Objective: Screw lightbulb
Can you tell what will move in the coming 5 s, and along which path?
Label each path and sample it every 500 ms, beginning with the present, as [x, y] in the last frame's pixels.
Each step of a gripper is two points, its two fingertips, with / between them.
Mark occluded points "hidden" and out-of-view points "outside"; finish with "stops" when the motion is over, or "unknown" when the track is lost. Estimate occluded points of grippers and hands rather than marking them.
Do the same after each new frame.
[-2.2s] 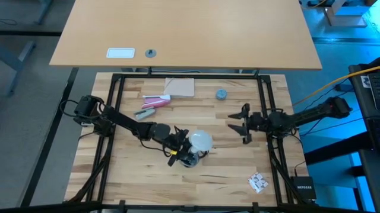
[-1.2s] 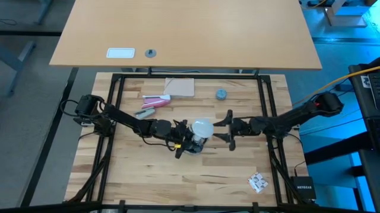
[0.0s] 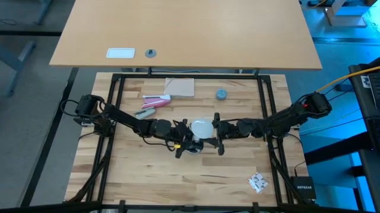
white light bulb: [201, 130] [201, 130] [200, 132] [201, 139] [200, 149] [194, 161] [191, 165] [190, 165] [194, 150] [202, 127] [202, 127]
round white lamp socket: [194, 145] [194, 144] [194, 145] [193, 151] [187, 160] [179, 170] [174, 175] [174, 176] [181, 163] [195, 141] [193, 141]
bundled black power cord: [197, 134] [197, 133] [197, 132] [197, 134] [197, 143] [193, 155] [192, 163] [193, 169] [193, 155] [192, 127] [191, 121]
robot's left gripper: [200, 139]/[199, 146] [200, 139]/[199, 145] [201, 137]/[200, 144] [200, 144]/[198, 151] [196, 157]/[192, 163] [185, 173]/[179, 177] [181, 177]/[175, 181] [182, 175]/[176, 179] [186, 170]/[180, 175] [200, 137]/[200, 143] [198, 134]/[198, 141]
robot's right gripper: [199, 138]/[198, 129] [199, 139]/[198, 130] [195, 141]/[194, 131] [196, 146]/[194, 138] [196, 156]/[192, 149] [190, 171]/[185, 165] [191, 174]/[186, 170] [196, 173]/[190, 169] [203, 161]/[198, 156] [214, 150]/[214, 144] [213, 152]/[213, 146]

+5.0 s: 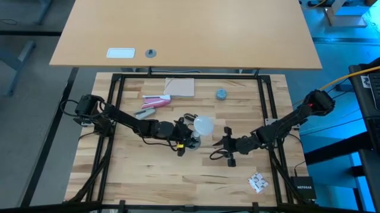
white light bulb: [202, 127] [202, 126] [195, 115] [195, 111] [198, 114] [198, 117] [199, 125] [198, 133] [201, 142] [204, 150] [196, 167]
round white lamp socket: [193, 141] [193, 140] [192, 132] [194, 129] [196, 131] [196, 134] [195, 141] [193, 146] [193, 153] [192, 161] [179, 177]
bundled black power cord: [191, 121] [190, 121] [183, 116] [181, 113] [182, 112] [182, 112] [185, 116] [187, 117] [190, 128] [193, 139] [194, 154]
robot's left gripper: [198, 134]/[198, 141] [198, 135]/[198, 141] [192, 119]/[196, 124] [197, 121]/[201, 125] [198, 122]/[202, 127] [198, 123]/[202, 129] [198, 128]/[202, 134] [200, 134]/[203, 141] [202, 156]/[200, 164] [200, 166]/[196, 172] [192, 172]/[187, 176]
robot's right gripper: [213, 152]/[213, 146] [210, 150]/[210, 138] [208, 134]/[213, 124] [200, 128]/[205, 119] [195, 125]/[200, 116] [194, 128]/[199, 118] [193, 132]/[197, 122] [194, 137]/[194, 131] [199, 159]/[196, 152] [201, 163]/[197, 156] [200, 163]/[197, 157]

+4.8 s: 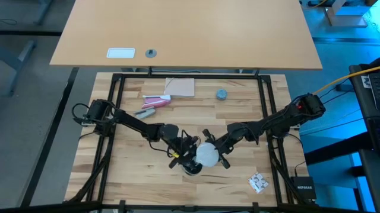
white light bulb: [205, 155] [192, 170] [197, 158] [204, 138] [208, 122] [208, 121] [208, 121] [207, 121] [206, 121] [205, 124] [204, 132]
round white lamp socket: [192, 166] [175, 181] [183, 172] [192, 156] [198, 142] [198, 141] [198, 141] [199, 139] [201, 137] [201, 138] [197, 144]
bundled black power cord: [195, 146] [195, 165] [201, 171] [205, 155] [208, 139] [208, 134] [208, 133] [206, 130] [204, 127] [202, 125] [200, 130]
robot's left gripper: [197, 169]/[192, 174] [187, 178]/[180, 181] [190, 174]/[184, 178] [201, 152]/[197, 156] [206, 134]/[205, 138] [204, 135]/[204, 139] [204, 137]/[203, 142] [205, 135]/[205, 141] [205, 129]/[207, 135] [205, 130]/[207, 136] [206, 138]/[206, 145]
robot's right gripper: [201, 163]/[197, 157] [197, 161]/[195, 156] [205, 143]/[204, 139] [241, 122]/[240, 118] [230, 127]/[229, 123] [221, 130]/[221, 127] [212, 136]/[213, 126] [203, 135]/[205, 126] [201, 131]/[203, 122] [197, 130]/[198, 123] [197, 139]/[197, 132]

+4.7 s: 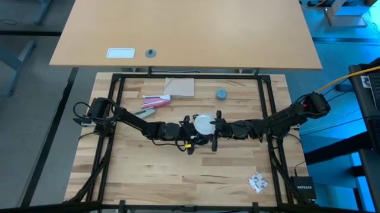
white light bulb: [204, 125] [203, 136] [202, 147] [201, 157] [205, 162] [207, 162] [199, 146] [197, 132] [198, 121] stops
round white lamp socket: [200, 138] [196, 148] [191, 157] [186, 166] [177, 169] [172, 167] [176, 152] [178, 147] [181, 146] stops
bundled black power cord: [201, 125] [200, 134] [199, 142] [197, 151] [193, 164] [190, 171] [193, 156] [195, 148] [195, 146] stops
robot's left gripper: [205, 130]/[206, 137] [206, 146]/[204, 153] [202, 156]/[198, 162] [193, 168]/[187, 172] [182, 177]/[175, 178] [181, 168]/[176, 169] [186, 149]/[183, 151] [185, 144]/[183, 146] [188, 145]/[186, 147] [191, 143]/[190, 147] [190, 143]/[189, 148]
robot's right gripper: [197, 132]/[198, 125] [198, 147]/[197, 140] [200, 155]/[197, 147] [195, 168]/[191, 161] [200, 175]/[194, 170] [203, 172]/[196, 166] [201, 148]/[196, 142] [202, 128]/[199, 123] [202, 121]/[200, 115] [202, 123]/[201, 117] [201, 124]/[200, 118]

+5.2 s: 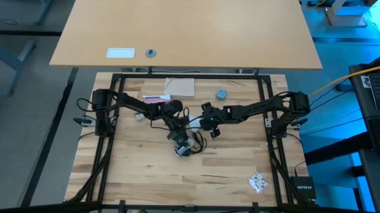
round white lamp socket: [183, 148] [179, 153] [177, 155] stops
robot's left gripper: [189, 142]/[186, 145] [185, 130]/[184, 131] [184, 122]/[180, 125] [157, 102]/[159, 111] [154, 115]/[157, 123] [153, 116]/[156, 125] [150, 120]/[152, 128] stops
robot's right gripper: [201, 124]/[199, 118] [201, 124]/[199, 118] [201, 124]/[200, 118] [201, 125]/[200, 119] [201, 125]/[199, 119] [201, 125]/[199, 119] [201, 125]/[199, 119] [204, 125]/[202, 119] [207, 129]/[204, 117] [207, 131]/[204, 119] [211, 131]/[205, 118]

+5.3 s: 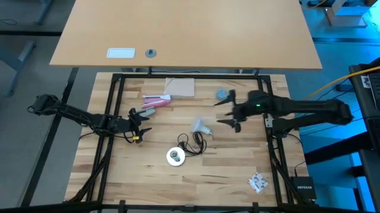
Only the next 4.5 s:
robot's left gripper: [150, 120]/[152, 128] [150, 119]/[152, 128] [149, 115]/[151, 124] [145, 111]/[147, 119] stops
robot's right gripper: [216, 121]/[213, 106] [226, 124]/[225, 109] [231, 132]/[229, 119] [233, 124]/[236, 109] [233, 116]/[238, 102] [234, 112]/[239, 99] stops

